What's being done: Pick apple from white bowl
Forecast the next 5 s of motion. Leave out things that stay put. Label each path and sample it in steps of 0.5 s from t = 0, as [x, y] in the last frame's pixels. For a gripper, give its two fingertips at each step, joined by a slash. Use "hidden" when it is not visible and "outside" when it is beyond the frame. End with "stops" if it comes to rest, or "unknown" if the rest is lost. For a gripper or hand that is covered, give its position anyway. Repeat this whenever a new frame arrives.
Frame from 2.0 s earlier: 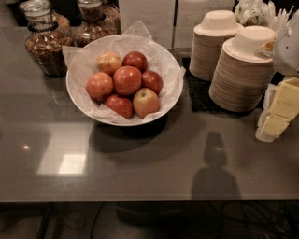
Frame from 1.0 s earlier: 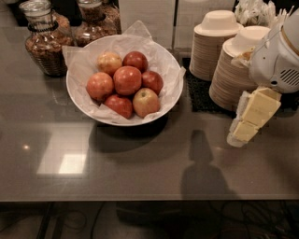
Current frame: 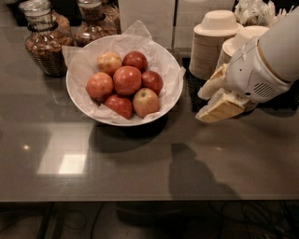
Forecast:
robot gripper: [198, 118]/[199, 95] [184, 120]/[186, 83] [181, 126]/[181, 73] [184, 134]/[181, 63] [190, 117]/[188, 74] [192, 101]/[192, 84] [185, 112]/[184, 67] [182, 119]/[178, 60] [180, 117]/[173, 57] [182, 114]/[176, 57] [180, 112]/[174, 59]

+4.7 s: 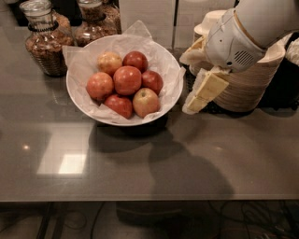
robot gripper: [186, 111]/[181, 60] [176, 112]/[171, 58] [168, 111]/[163, 59] [161, 106]/[158, 64] [158, 96]/[157, 76] [156, 95]/[155, 79] [156, 110]/[150, 63] [147, 107]/[141, 58] [134, 102]/[129, 49] [132, 102]/[125, 50] [135, 106]/[129, 54]

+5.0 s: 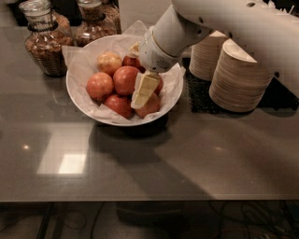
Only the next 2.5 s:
yellowish apple: [109, 63] [109, 65] [109, 68] [109, 71] stops
dark red apple: [135, 63] [135, 65] [135, 70] [135, 74] stops
robot gripper: [135, 106]/[129, 54] [133, 105]/[129, 55] [131, 102]/[128, 61] [129, 99]/[126, 67] stops

